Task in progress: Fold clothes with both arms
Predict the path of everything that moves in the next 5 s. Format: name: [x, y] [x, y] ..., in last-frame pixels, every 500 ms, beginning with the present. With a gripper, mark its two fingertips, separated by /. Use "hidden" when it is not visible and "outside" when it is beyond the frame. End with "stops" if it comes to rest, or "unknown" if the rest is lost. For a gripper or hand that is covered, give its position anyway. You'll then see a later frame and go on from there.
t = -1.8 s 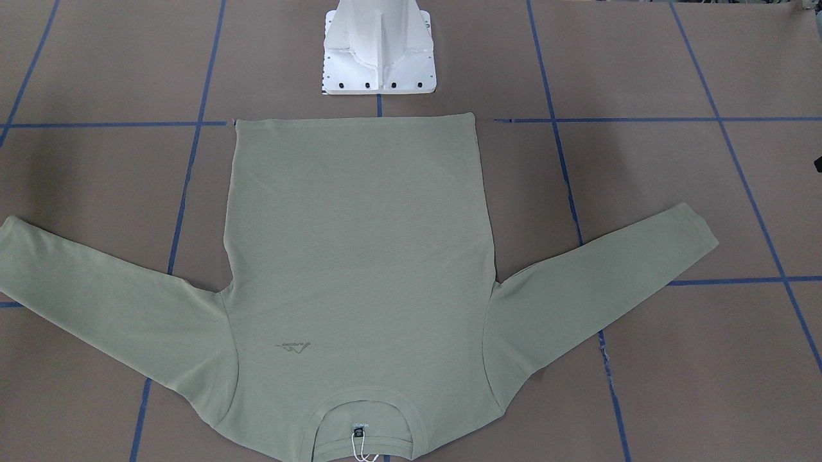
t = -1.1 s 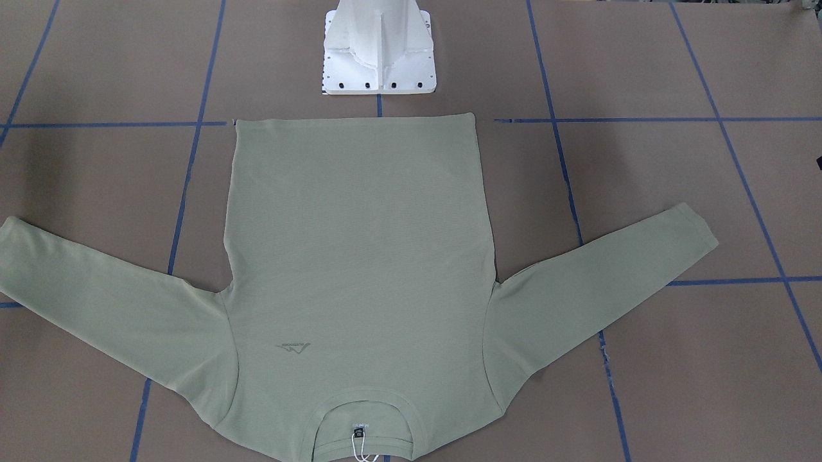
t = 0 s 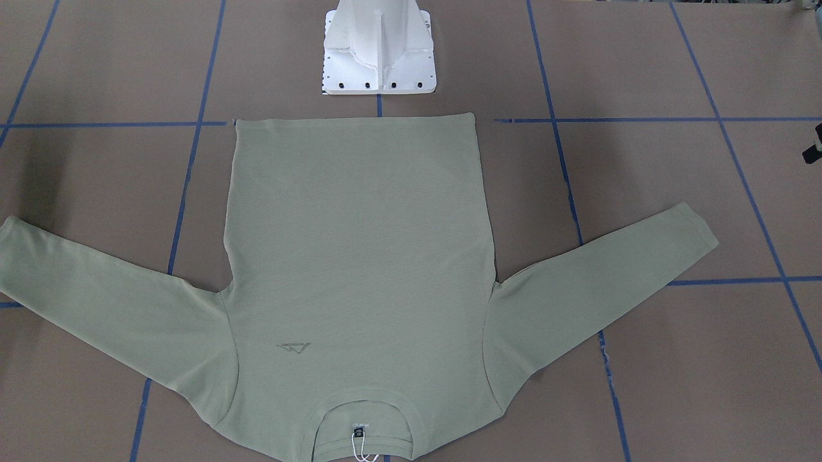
green long-sleeve shirt: [353, 291] [353, 291] [353, 291] [353, 291] [354, 291] [360, 291] [366, 291] [375, 291] [386, 290] stops
robot's left gripper: outside/[807, 161] outside/[805, 158] outside/[805, 159] outside/[805, 159] outside/[806, 159] outside/[806, 157] outside/[801, 150] outside/[797, 147] outside/[796, 146] outside/[789, 150] [804, 193]/[760, 180]
robot's right gripper: outside outside outside outside outside outside [50, 256]/[49, 256] [274, 272]/[273, 272] [418, 290]/[416, 290] [490, 279]/[472, 276] [519, 265]/[469, 259]

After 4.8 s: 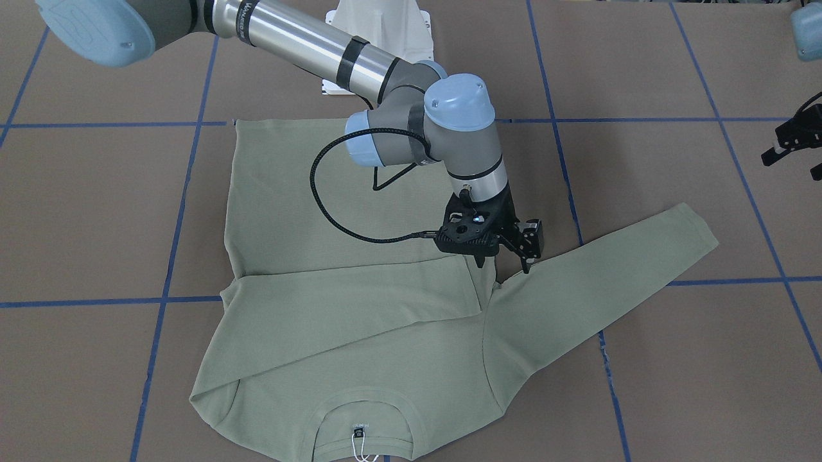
green long-sleeve shirt: [392, 290] [392, 290] [392, 290] [392, 290] [392, 290] [390, 290] [386, 291] [382, 291] [373, 291] [365, 290] [357, 290]
robot's left gripper: [810, 178]/[765, 164] [786, 225]/[747, 217] [742, 236]/[708, 230] [721, 234]/[689, 229] [717, 235]/[689, 230] [704, 237]/[693, 235] [684, 230]/[683, 230] [575, 214]/[575, 214] [359, 220]/[358, 220] [243, 232]/[241, 232] [282, 203]/[238, 196]
robot's right gripper: [525, 271]/[482, 266] [444, 250]/[397, 243] [305, 226]/[262, 223] [288, 226]/[246, 224] [286, 227]/[244, 224] [282, 227]/[241, 224] [275, 229]/[234, 225] [208, 243]/[170, 235] [102, 253]/[58, 248] [67, 254]/[21, 251] [88, 246]/[42, 244]

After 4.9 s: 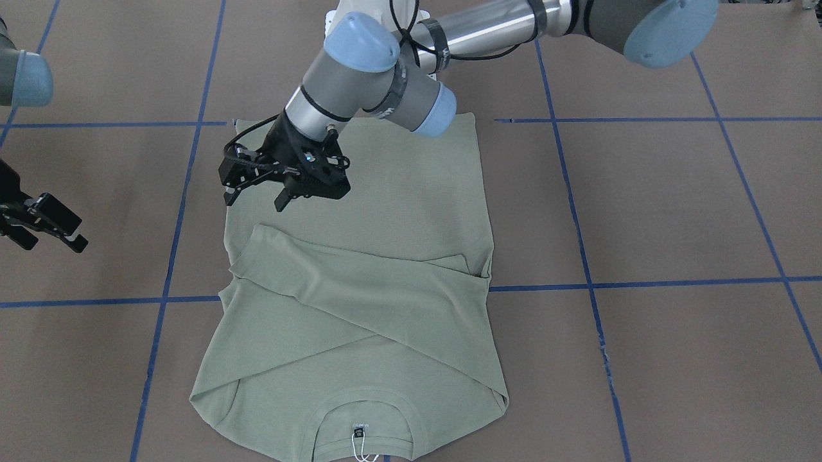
robot's left gripper: [272, 211]/[230, 205] [370, 141]/[332, 130] [419, 138]/[384, 132] [433, 138]/[399, 133] [434, 138]/[401, 134] [434, 138]/[401, 133] [434, 137]/[401, 133] [435, 137]/[401, 133] [443, 135]/[411, 135] [467, 120]/[439, 128] [479, 120]/[455, 129]
robot's right gripper: [82, 249]/[36, 246] [166, 196]/[127, 191] [240, 131]/[206, 125] [256, 113]/[227, 104] [252, 121]/[228, 112] [251, 123]/[231, 114] [253, 125]/[234, 117] [245, 125]/[242, 124] stops

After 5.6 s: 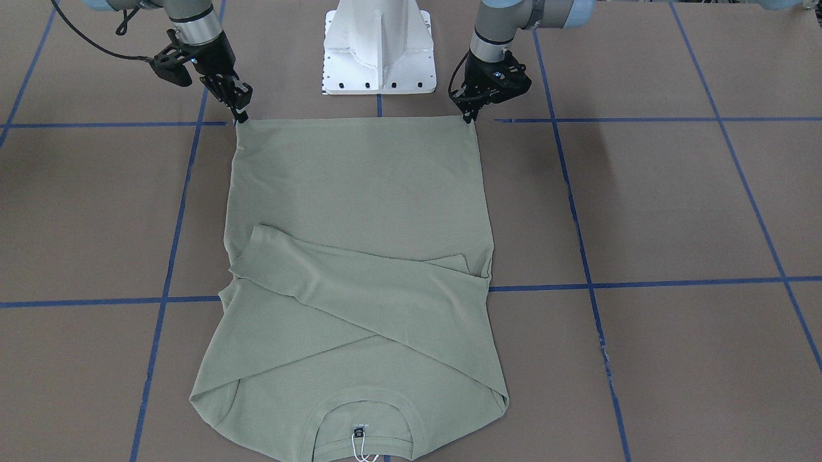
green long-sleeve shirt: [357, 290] [361, 267] [365, 248] [366, 275] [368, 299] [369, 304] stops
robot's left gripper: [473, 120]/[463, 124] [468, 98]/[467, 98] [463, 55]/[463, 55] [460, 83]/[459, 83] [493, 197]/[492, 197] [527, 286]/[526, 286] [531, 326]/[530, 327] [543, 333]/[527, 340] [544, 332]/[522, 340] stops
robot's right gripper: [244, 122]/[244, 121] [247, 110]/[246, 110] [233, 74]/[233, 74] [223, 110]/[222, 110] [234, 217]/[233, 217] [227, 315]/[226, 315] [231, 363]/[230, 363] [234, 375]/[225, 371] [247, 318]/[211, 301] [245, 257]/[213, 237] [250, 247]/[221, 228]

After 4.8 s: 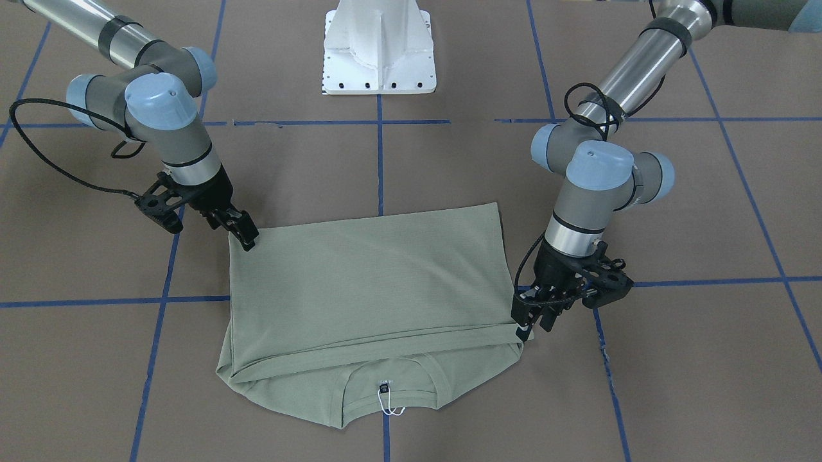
green long-sleeve shirt: [371, 311] [371, 311] [371, 311] [354, 290] [320, 250] [312, 218] [307, 188] [307, 186] [307, 186] [322, 208] [342, 237]
robot's left gripper: [543, 330]/[521, 338] [536, 316]/[513, 322] [538, 274]/[515, 278] [529, 232]/[508, 235] [516, 199]/[492, 201] [490, 180]/[464, 183] [466, 163]/[441, 168] [459, 181]/[436, 187] [455, 197]/[436, 203] [450, 203]/[449, 203] [468, 257]/[466, 257]
robot's right gripper: [250, 248]/[220, 228] [246, 246]/[228, 234] [242, 239]/[241, 238] [227, 204]/[226, 204] [227, 126]/[226, 126] [262, 63]/[261, 63] [272, 47]/[260, 43] [256, 117]/[226, 104] [245, 159]/[212, 146] [246, 167]/[212, 153] [245, 170]/[212, 157]

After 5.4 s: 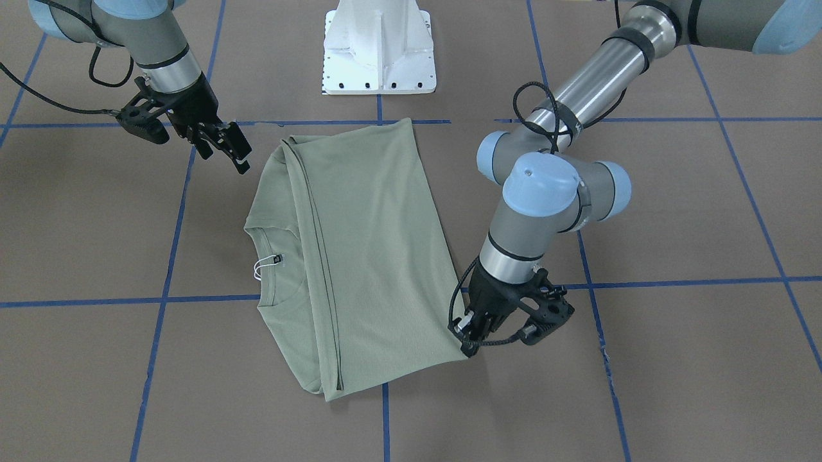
green long-sleeve shirt: [356, 258] [365, 273] [374, 287] stops
robot's left gripper: [468, 345]/[467, 346] [471, 397]/[469, 399] [488, 308]/[464, 316] [496, 280]/[472, 286] [500, 279]/[477, 285] [501, 278]/[478, 285] [501, 277]/[478, 284] [500, 275]/[477, 281] [505, 269]/[482, 275] stops
robot's right gripper: [245, 171]/[211, 158] [255, 172]/[221, 159] [296, 187]/[260, 176] [330, 177]/[287, 179] [332, 169]/[291, 180] [323, 172]/[283, 185] [269, 177]/[228, 192] [291, 185]/[248, 199] [329, 208]/[288, 221] [327, 219]/[303, 226] [322, 229]/[317, 231]

